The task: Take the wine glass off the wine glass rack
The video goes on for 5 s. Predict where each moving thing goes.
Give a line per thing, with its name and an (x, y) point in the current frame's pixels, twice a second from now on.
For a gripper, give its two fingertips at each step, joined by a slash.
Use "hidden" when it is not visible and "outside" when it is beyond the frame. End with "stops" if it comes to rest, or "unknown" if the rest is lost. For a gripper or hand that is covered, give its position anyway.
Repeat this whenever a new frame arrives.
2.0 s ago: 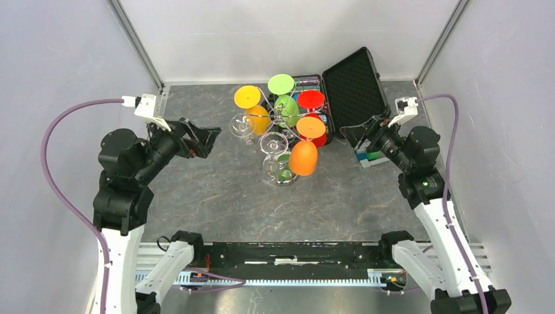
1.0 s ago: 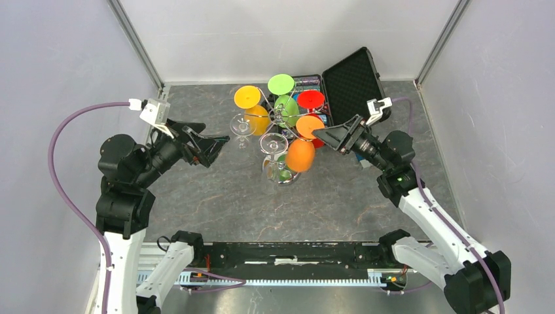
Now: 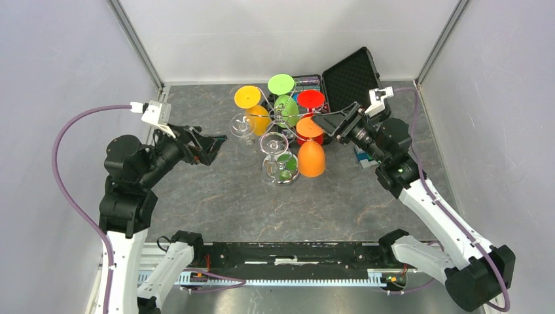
orange wine glass: (310, 148) (305, 145) (304, 144) (298, 153) (303, 147) (306, 146) (313, 137) (312, 136) (304, 138) (303, 142) (303, 146)
robot's right gripper: (313, 116)/(319, 120) (311, 110)/(316, 114) (311, 111)/(316, 114) (317, 123)/(324, 128) (313, 126)/(320, 133) (314, 126)/(316, 128) (316, 122)/(316, 122) (316, 123)/(316, 123) (307, 125)/(307, 125) (310, 128)/(310, 128) (306, 135)/(306, 135)

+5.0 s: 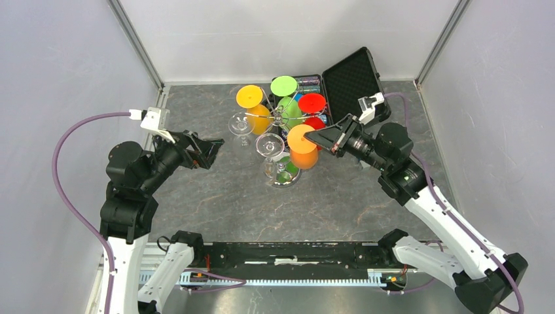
orange wine glass: (303, 147) (304, 140) (318, 129) (340, 129) (333, 116) (312, 116) (306, 125) (307, 129) (307, 128) (298, 125) (285, 108)
robot's left gripper: (199, 133)/(222, 138) (199, 133)/(222, 138) (198, 134)/(222, 139) (209, 134)/(229, 140) (235, 110)/(236, 109) (280, 111)/(274, 105) (276, 119)/(267, 119) (274, 127)/(269, 127) (276, 126)/(276, 126) (270, 127)/(270, 127) (265, 115)/(265, 115)
robot's right gripper: (306, 134)/(306, 134) (303, 124)/(303, 124) (323, 114)/(323, 114) (349, 120)/(349, 120) (365, 109)/(365, 109) (349, 115)/(349, 115) (349, 123)/(349, 123) (350, 122)/(350, 122) (350, 120)/(350, 120) (345, 118)/(341, 118) (339, 110)/(319, 107)

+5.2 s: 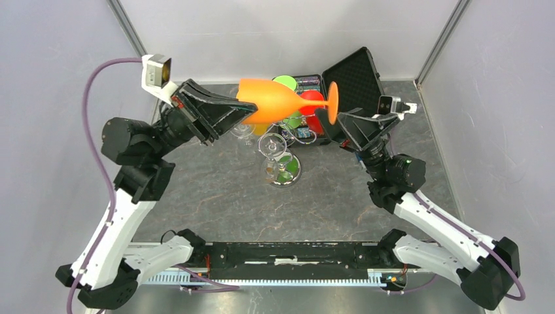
orange wine glass: (280, 102) (225, 107) (195, 122) (196, 142) (189, 132) (189, 131) (187, 127) stops
robot's left gripper: (256, 104)/(256, 104) (212, 89)/(212, 89) (196, 110)/(196, 110) (202, 130)/(202, 130) (194, 116)/(194, 116) (185, 117)/(200, 112) (174, 91)/(199, 83) (191, 111)/(213, 105) (191, 114)/(214, 109) (189, 114)/(212, 109) (186, 113)/(209, 107)
robot's right gripper: (336, 113)/(317, 108) (337, 114)/(338, 106) (348, 122)/(360, 119) (344, 127)/(359, 125) (339, 125)/(355, 125) (318, 132)/(332, 131) (303, 146)/(312, 149) (283, 165)/(288, 171) (285, 150)/(288, 157) (281, 140)/(285, 147) (280, 144)/(281, 145)

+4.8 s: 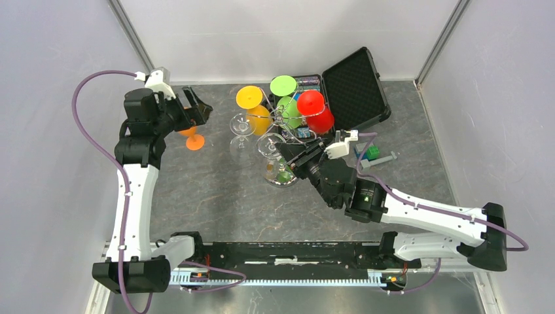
clear wine glass: (271, 157) (272, 157) (268, 156) (267, 156) (269, 149) (272, 145) (282, 150) (288, 156) (285, 162) (283, 163) (282, 153)
robot's left gripper: (187, 113)/(210, 108) (186, 113)/(209, 107) (186, 113)/(209, 107) (187, 113)/(210, 107) (189, 112)/(212, 107) (195, 113)/(216, 109) (208, 107)/(227, 110) (245, 121)/(257, 141) (288, 152)/(287, 181) (297, 169)/(297, 173) (296, 157)/(296, 157)
robot's right gripper: (278, 143)/(280, 146) (282, 144)/(282, 144) (275, 142)/(275, 142) (271, 142)/(271, 142) (275, 133)/(275, 133) (282, 131)/(282, 131) (293, 137)/(293, 137) (304, 147)/(304, 147) (301, 156)/(301, 156) (298, 159)/(298, 159) (305, 152)/(302, 158)

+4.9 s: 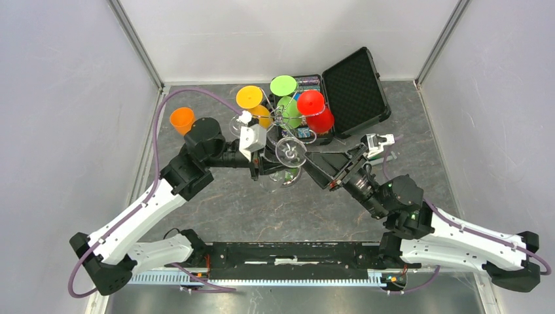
clear wine glass: (284, 159) (268, 126) (264, 124) (263, 124) (262, 126) (260, 129) (260, 129) (267, 122) (306, 102) (385, 99) (376, 140)
robot's left gripper: (297, 164)/(297, 164) (276, 105)/(276, 105) (257, 87)/(257, 87) (248, 87)/(248, 88) (252, 93)/(252, 93) (251, 100)/(251, 100) (248, 108)/(248, 108) (258, 105)/(250, 138) (267, 119)/(270, 147) (251, 116)/(268, 136) (230, 115)/(255, 129)
robot's right gripper: (303, 152)/(299, 159) (309, 161)/(307, 156) (295, 166)/(291, 154) (300, 165)/(295, 151) (295, 157)/(291, 150) (294, 157)/(292, 154) (292, 156)/(292, 156) (294, 148)/(294, 148) (328, 134)/(328, 134) (393, 119)/(393, 119) (378, 155)/(378, 155)

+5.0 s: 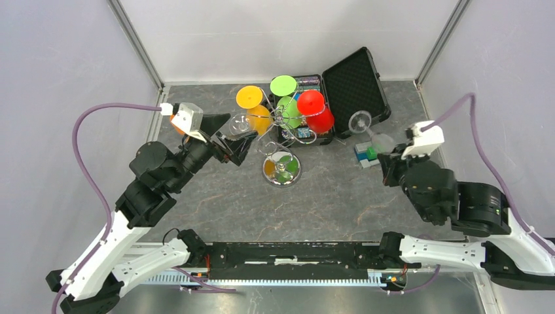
clear wine glass: (376, 139) (360, 161) (352, 167) (360, 165) (367, 165) stops
robot's left gripper: (232, 115)/(256, 130) (219, 116)/(245, 127) (218, 117)/(244, 128) (213, 118)/(239, 129) (209, 122)/(236, 133) (207, 119)/(235, 128) (227, 109)/(254, 114) (210, 108)/(232, 104) (222, 120)/(239, 118) (229, 125)/(241, 123) (232, 127)/(240, 126)
robot's right gripper: (380, 152)/(380, 152) (357, 180)/(357, 180) (355, 170)/(355, 170) (361, 169)/(361, 169) (368, 164)/(373, 163) (361, 143)/(380, 140) (355, 119)/(376, 120) (344, 121)/(363, 120) (339, 130)/(357, 129) stops

